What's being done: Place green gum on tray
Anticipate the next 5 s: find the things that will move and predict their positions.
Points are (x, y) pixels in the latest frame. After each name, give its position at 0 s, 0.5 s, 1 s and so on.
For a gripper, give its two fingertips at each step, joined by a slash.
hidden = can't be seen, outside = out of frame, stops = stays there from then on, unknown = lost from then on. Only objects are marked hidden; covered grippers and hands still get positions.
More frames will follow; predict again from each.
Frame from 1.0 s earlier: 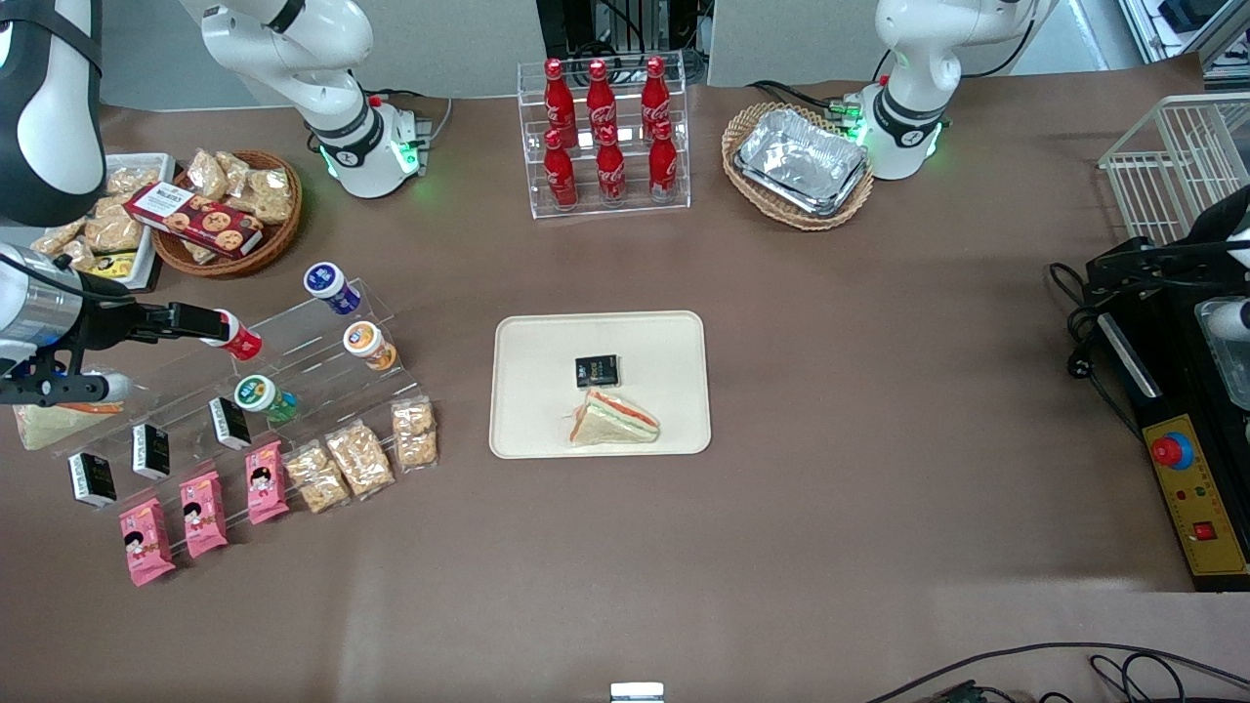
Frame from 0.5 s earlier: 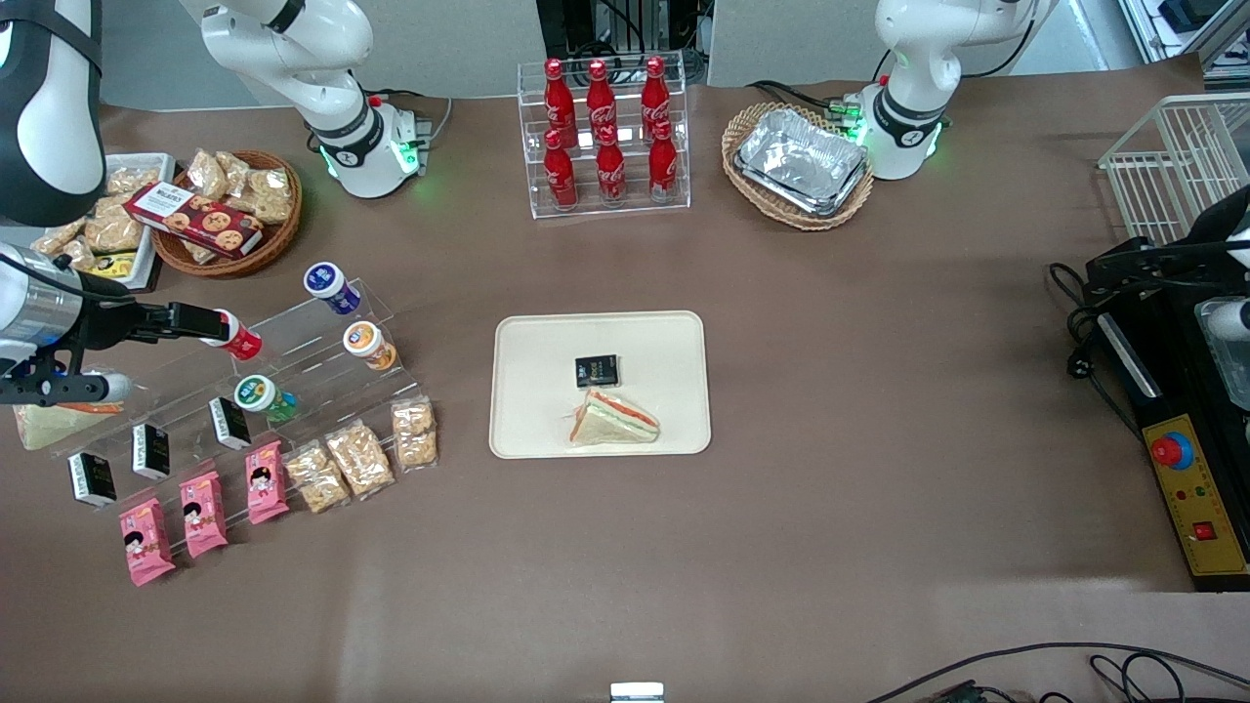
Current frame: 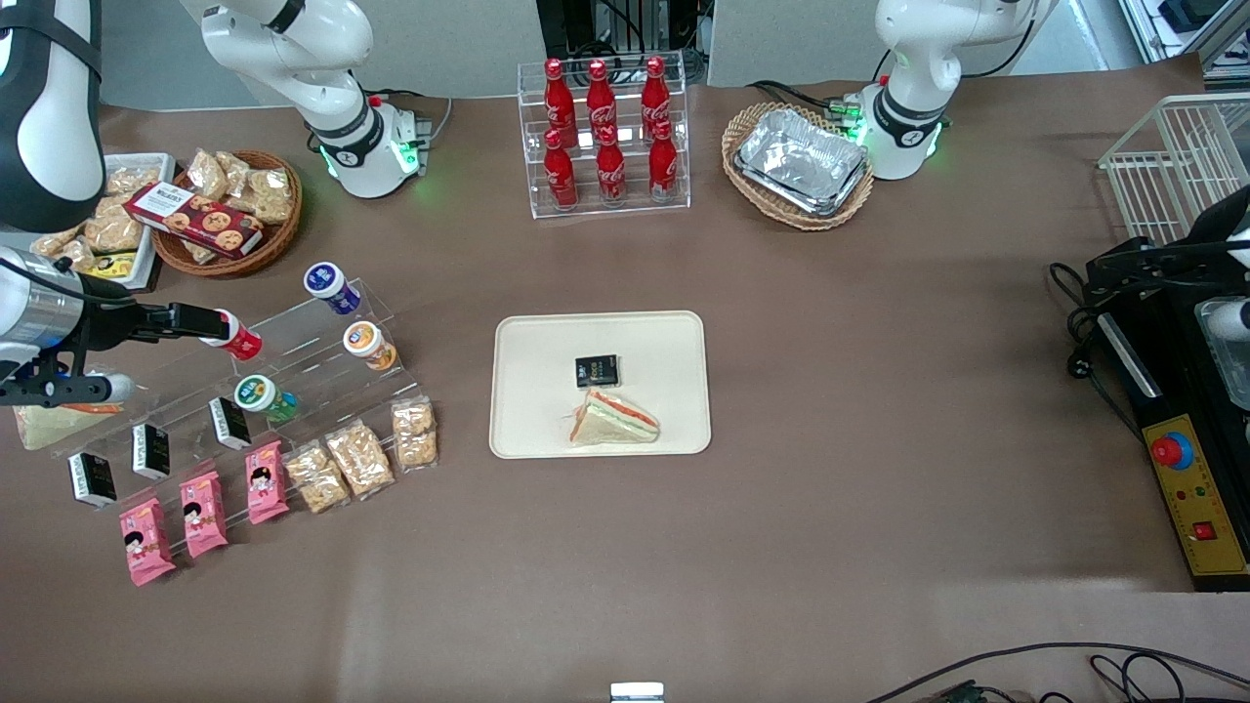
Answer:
green gum bottle with white lid: (264, 398) (264, 398) (264, 398) (264, 398) (264, 398) (264, 398) (264, 398) (264, 398) (261, 397) (232, 383) (212, 366)
gripper: (162, 335)/(226, 332) (169, 325)/(232, 322) (175, 315)/(237, 311) (199, 283)/(260, 278) (189, 324)/(249, 315) (193, 378)/(250, 365) (211, 393)/(267, 380) (223, 400)/(275, 387) (235, 399)/(274, 390) (232, 399)/(266, 391) (167, 365)/(206, 355)

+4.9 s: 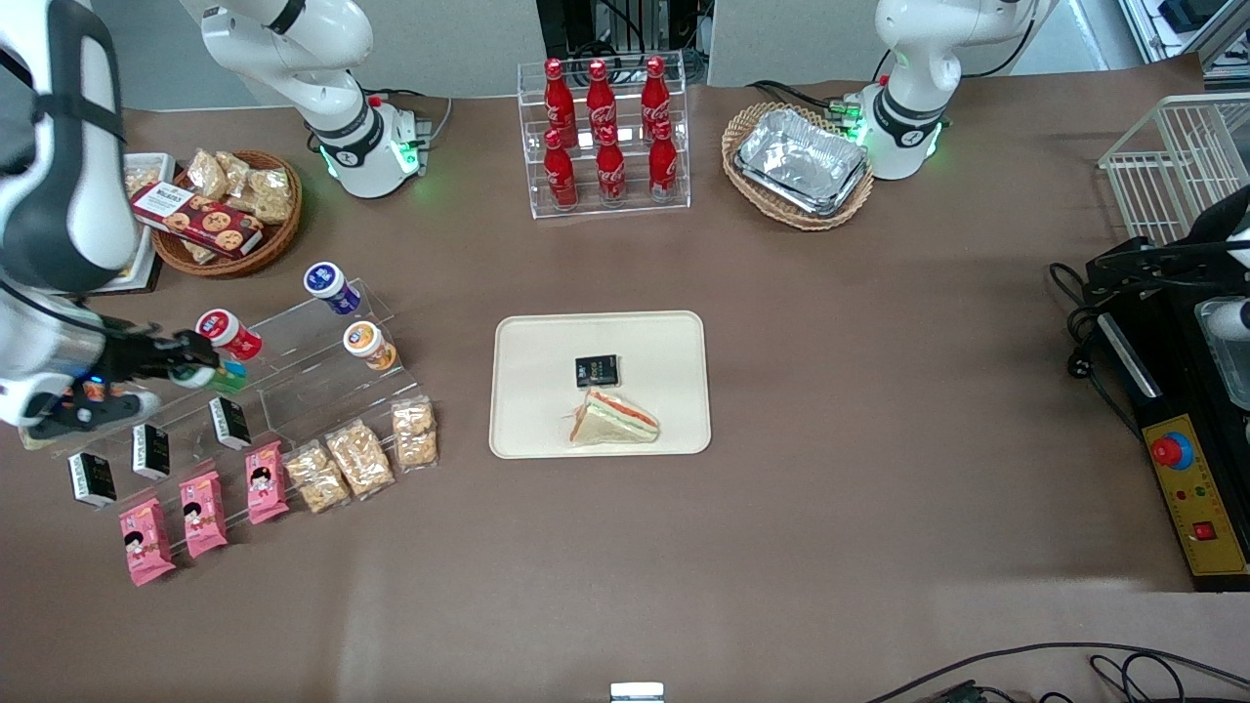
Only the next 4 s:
green gum bottle with white lid: (209, 371) (232, 346) (403, 355) (500, 362) (529, 365) stops
gripper: (180, 373)/(217, 362) (195, 340)/(236, 332) (389, 343)/(428, 341) (490, 353)/(524, 353) (504, 360)/(536, 361) (508, 361)/(552, 363) (438, 382)/(491, 387) (327, 361)/(383, 360) (220, 323)/(281, 320)

